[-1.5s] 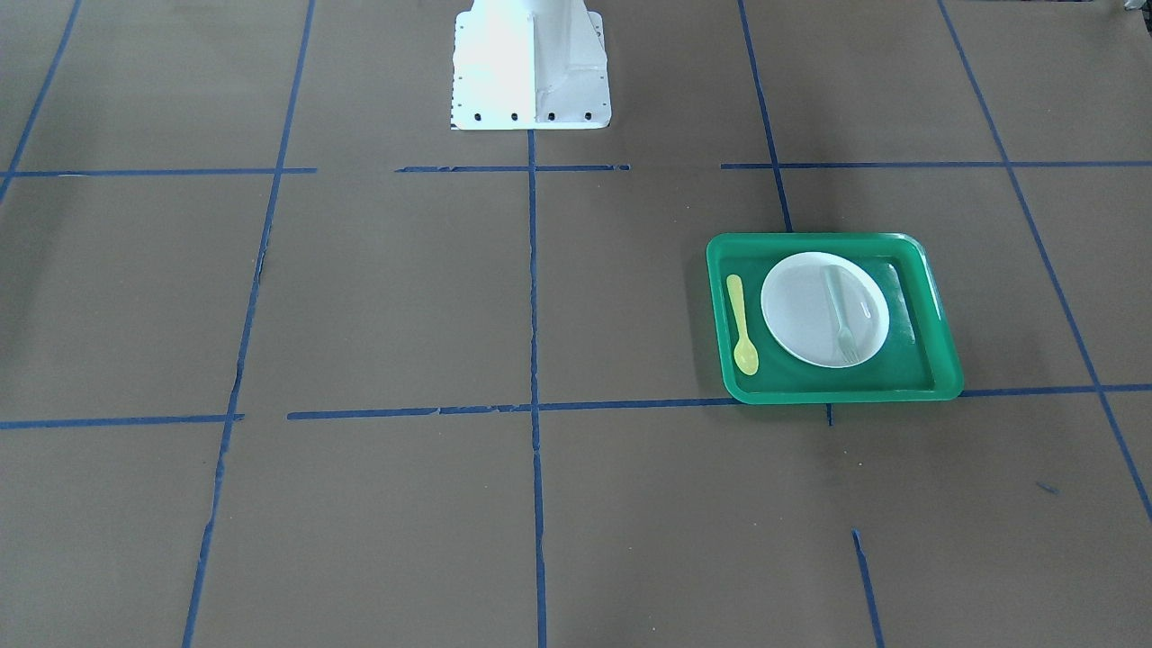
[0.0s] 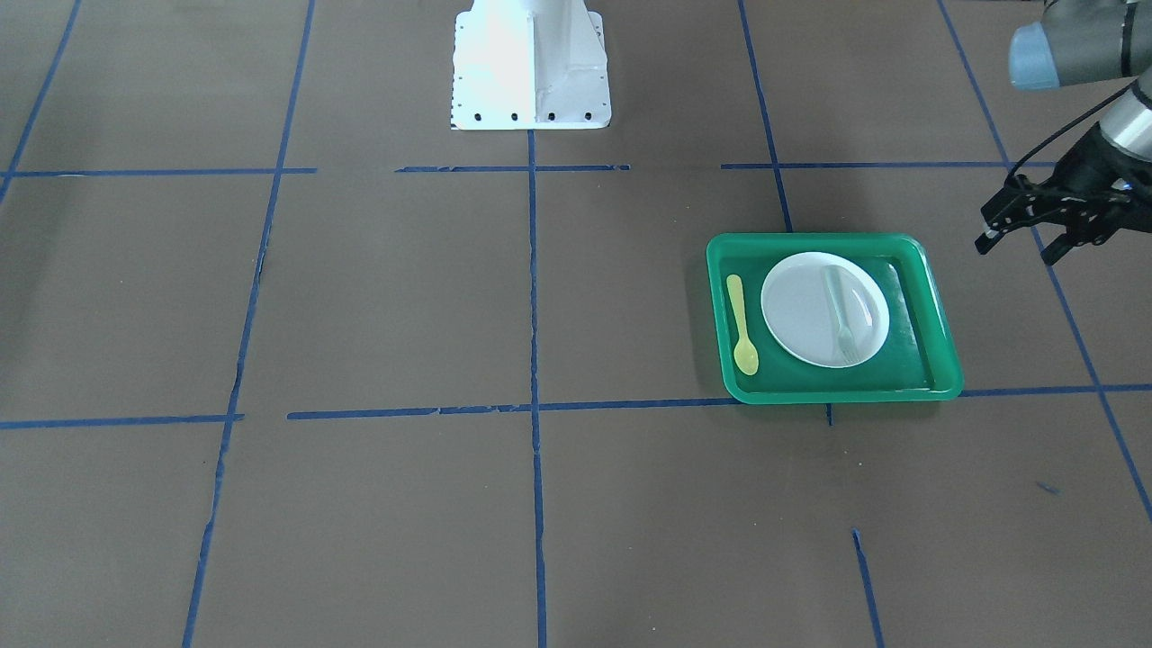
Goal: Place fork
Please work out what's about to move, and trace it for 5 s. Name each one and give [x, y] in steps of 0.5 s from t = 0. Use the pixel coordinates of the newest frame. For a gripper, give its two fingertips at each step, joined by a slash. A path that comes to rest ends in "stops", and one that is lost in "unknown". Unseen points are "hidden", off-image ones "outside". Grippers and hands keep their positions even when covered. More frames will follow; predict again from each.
pale green plastic fork: [839, 311] [839, 311] [839, 311] [839, 311] [839, 311] [841, 312] [881, 320] [920, 328] [916, 324] stops
robot's left gripper: [1045, 261]/[984, 250] [920, 297]/[862, 292] [874, 307]/[826, 303] [855, 306]/[818, 302] [848, 305]/[825, 303] [840, 300]/[829, 299] [865, 299]/[854, 299] [914, 316]/[903, 317] [923, 314]/[912, 315] [914, 311]/[904, 311] [906, 306]/[894, 306]

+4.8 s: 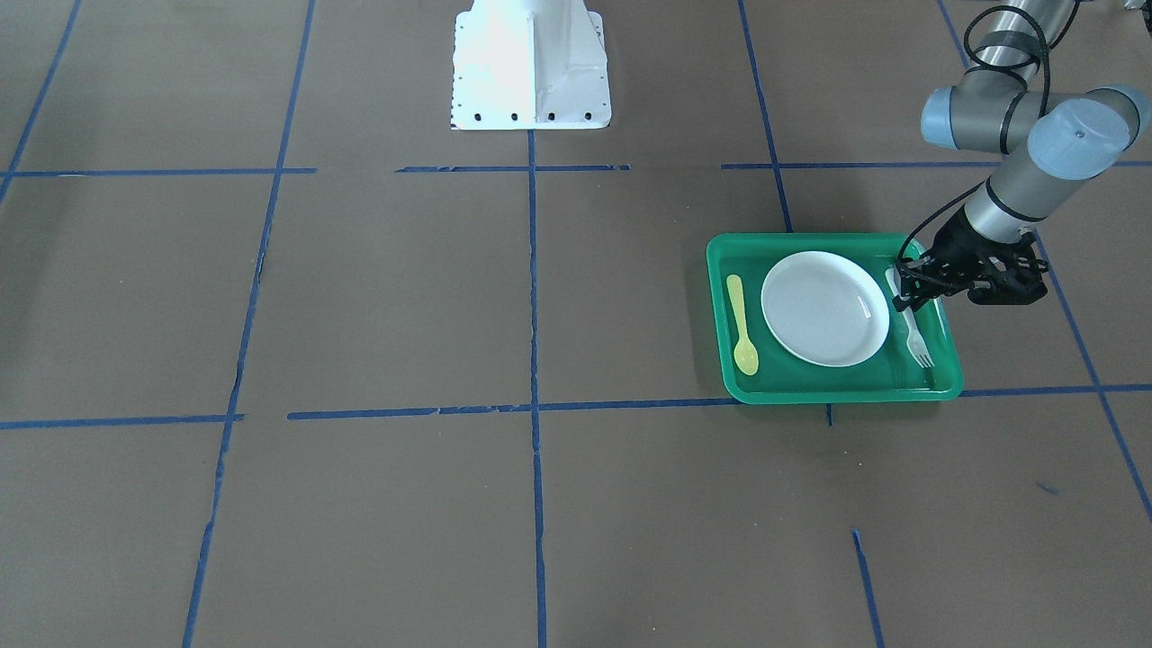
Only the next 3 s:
robot's left gripper: [906, 308]/[896, 307] [917, 301]/[893, 301] [970, 270]/[916, 266] [1099, 254]/[1035, 247] outside outside outside

